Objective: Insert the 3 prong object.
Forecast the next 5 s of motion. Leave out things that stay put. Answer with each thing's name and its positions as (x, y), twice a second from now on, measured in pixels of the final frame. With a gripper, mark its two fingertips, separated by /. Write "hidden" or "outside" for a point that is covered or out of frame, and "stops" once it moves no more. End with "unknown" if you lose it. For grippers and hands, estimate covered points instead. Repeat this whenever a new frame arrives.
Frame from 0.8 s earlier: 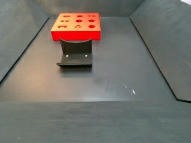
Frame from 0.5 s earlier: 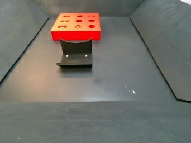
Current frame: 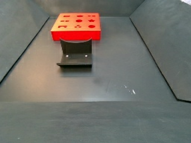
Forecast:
brown three-prong object: hidden hidden (85, 2) (81, 3) (77, 4) (77, 7) (76, 10) (74, 13) (76, 13) (77, 18) (77, 22)
robot gripper: outside outside outside outside outside outside (70, 6)/(79, 5) (69, 10)/(78, 8) (71, 11)/(79, 10) (72, 17)/(80, 16) (73, 23)/(81, 21)

